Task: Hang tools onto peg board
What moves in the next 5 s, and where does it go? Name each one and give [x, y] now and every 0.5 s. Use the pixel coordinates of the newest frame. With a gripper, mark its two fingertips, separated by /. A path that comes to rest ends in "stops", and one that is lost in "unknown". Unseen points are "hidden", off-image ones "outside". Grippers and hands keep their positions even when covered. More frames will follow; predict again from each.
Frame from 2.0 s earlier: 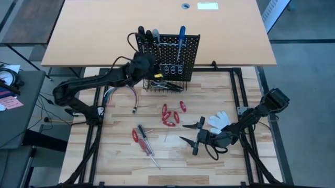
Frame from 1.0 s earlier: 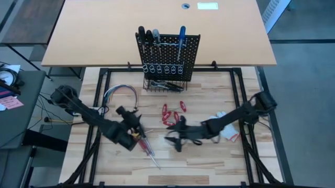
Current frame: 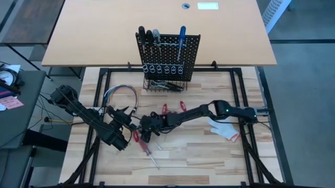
gray and black screwdriver: [148, 136] hidden [157, 112] [174, 115] [183, 118] [183, 121] [181, 117] [174, 88] [166, 59] [165, 43] [165, 38]
robot's left gripper: [129, 107]/[133, 110] [129, 107]/[133, 110] [132, 110]/[136, 113] [158, 119]/[160, 123] [179, 123]/[179, 129] [190, 125]/[190, 131] [187, 125]/[187, 126] [170, 108]/[170, 108] [167, 71]/[168, 71] [167, 53]/[167, 53] [167, 55]/[168, 55]
robot's right gripper: [140, 132]/[144, 124] [143, 129]/[145, 124] [150, 115]/[151, 111] [173, 115]/[174, 110] [182, 122]/[182, 116] [183, 126]/[183, 120] [178, 128]/[178, 118] [186, 120]/[190, 106] [180, 139]/[182, 126] [176, 141]/[178, 128] [176, 141]/[178, 128]

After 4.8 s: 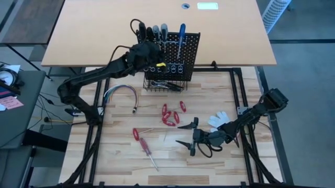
gray and black screwdriver: [164, 36] [166, 41] [167, 45] [166, 41] [166, 40] [166, 48] [165, 74] [167, 110] [170, 113] [174, 113] [176, 112]
robot's left gripper: [166, 53]/[167, 53] [166, 59]/[167, 60] [165, 61]/[166, 62] [164, 55]/[164, 56] [163, 56]/[164, 57] [162, 60]/[162, 60] [157, 93]/[158, 94] [165, 117]/[166, 118] [167, 121]/[167, 122] [170, 122]/[171, 125] [170, 122]/[170, 122]
robot's right gripper: [176, 141]/[178, 128] [176, 141]/[178, 128] [177, 140]/[179, 127] [177, 139]/[179, 127] [177, 140]/[179, 127] [177, 140]/[179, 127] [179, 141]/[179, 128] [171, 119]/[172, 106] [165, 117]/[165, 112] [172, 113]/[172, 110] [172, 114]/[172, 109]

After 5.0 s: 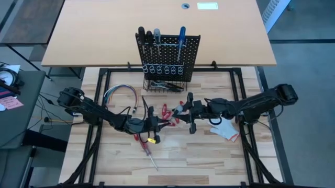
gray and black screwdriver: [176, 112] [173, 79] [169, 48] [167, 36] [166, 37] [165, 40] stops
robot's left gripper: [170, 122]/[170, 122] [166, 101]/[166, 102] [163, 63]/[163, 64] [164, 57]/[164, 58] [163, 57]/[165, 59] [160, 61]/[165, 65] [157, 74]/[162, 79] [136, 122]/[136, 128] [141, 152]/[139, 159] [144, 143]/[142, 149] [145, 140]/[141, 146]
robot's right gripper: [172, 114]/[172, 109] [183, 115]/[185, 103] [188, 123]/[191, 112] [188, 124]/[191, 112] [188, 124]/[191, 112] [188, 124]/[191, 112] [188, 124]/[191, 112] [181, 130]/[184, 119] [163, 145]/[166, 134] [169, 151]/[171, 139] [175, 158]/[176, 145]

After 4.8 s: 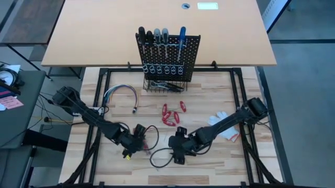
red screwdriver: [148, 152] [152, 146] [156, 141] [157, 138] [160, 134] [159, 116] [164, 89] [171, 60] [175, 43] stops
robot's left gripper: [145, 139]/[141, 147] [144, 141]/[142, 145] [148, 136]/[148, 139] [149, 133]/[148, 137] [148, 131]/[148, 136] [148, 123]/[150, 132] stops
robot's right gripper: [171, 154]/[173, 142] [177, 161]/[177, 148] [172, 144]/[173, 133] [173, 142]/[173, 137] [173, 138]/[173, 138] [173, 126]/[173, 126] [169, 96]/[169, 95] [170, 70]/[170, 70] [171, 60]/[171, 60] [171, 57]/[172, 57] [168, 60]/[170, 59]

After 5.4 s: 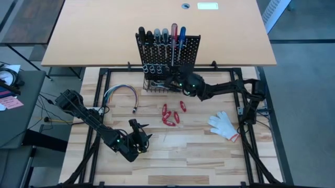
robot's right gripper: [163, 68]/[168, 65] [165, 84]/[169, 79] [169, 67]/[170, 66] [170, 74]/[170, 73] [173, 62]/[173, 62] [172, 64]/[172, 64] [174, 55]/[174, 55] [177, 64]/[177, 64] [171, 58]/[171, 57] [174, 54]/[174, 54] [174, 66]/[174, 66]

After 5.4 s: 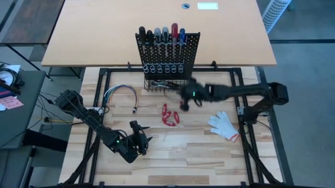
red T-handle hex key: hidden hidden [139, 134] [142, 133] [142, 131] [145, 131] [153, 133] [160, 133] [160, 132] [159, 132] [162, 134]
robot's left gripper: [150, 127]/[152, 137] [145, 128]/[148, 138] [128, 133]/[132, 142] [135, 131]/[140, 137] [133, 124]/[136, 132] [139, 127]/[140, 132] [151, 131]/[151, 134] [158, 132]/[158, 132] [156, 127]/[155, 133] [157, 130]/[156, 135] [158, 131]/[157, 133]
robot's right gripper: [177, 92]/[177, 92] [180, 126]/[181, 124] [176, 126]/[176, 117] [176, 127]/[175, 119] [176, 131]/[176, 123] [177, 133]/[176, 124] [171, 140]/[170, 132] [165, 134]/[166, 126] [168, 137]/[168, 128] [169, 142]/[169, 133] [172, 141]/[173, 133]

